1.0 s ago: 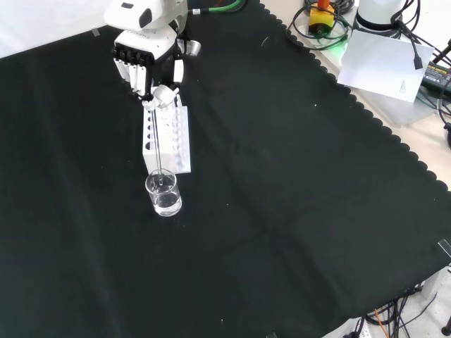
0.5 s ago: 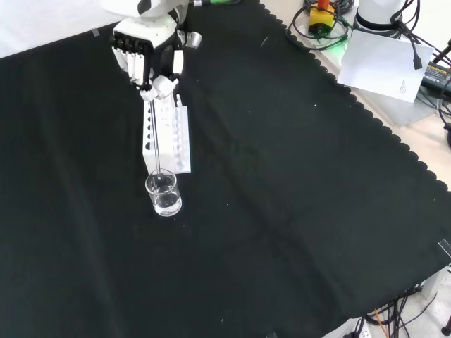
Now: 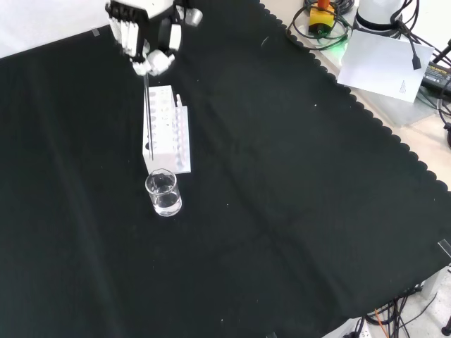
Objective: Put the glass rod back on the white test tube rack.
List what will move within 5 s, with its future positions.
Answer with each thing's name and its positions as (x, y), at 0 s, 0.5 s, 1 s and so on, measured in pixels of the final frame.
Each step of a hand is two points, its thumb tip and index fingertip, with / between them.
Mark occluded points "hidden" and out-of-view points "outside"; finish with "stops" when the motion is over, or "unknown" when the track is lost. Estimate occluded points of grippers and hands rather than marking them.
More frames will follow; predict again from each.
glass rod: (149, 112) (136, 85) (129, 65) (127, 47) (133, 34) (144, 29) (162, 35) (166, 43) (160, 51) (162, 55) (164, 59)
white five-fingered robot hand: (152, 68)/(142, 70) (141, 39)/(130, 39) (134, 22)/(122, 21) (130, 12)/(119, 9) outside outside outside (174, 3)/(163, 2) (166, 12)/(156, 10) (170, 14)/(160, 11) (174, 16)/(164, 13)

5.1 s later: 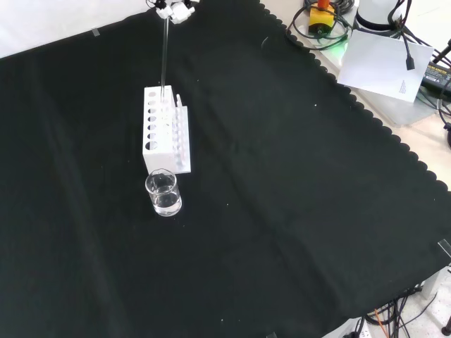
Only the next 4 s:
glass rod: (165, 60) (168, 66) (169, 73) (168, 82) (166, 91) (161, 94) (162, 96) (161, 96) (166, 96)
white five-fingered robot hand: (175, 17)/(165, 13) (178, 25)/(167, 22) (177, 34)/(167, 31) (175, 44)/(165, 43) (173, 54)/(163, 54) (163, 56)/(153, 58) (163, 59)/(151, 60) (163, 54)/(142, 59) (165, 43)/(133, 48)

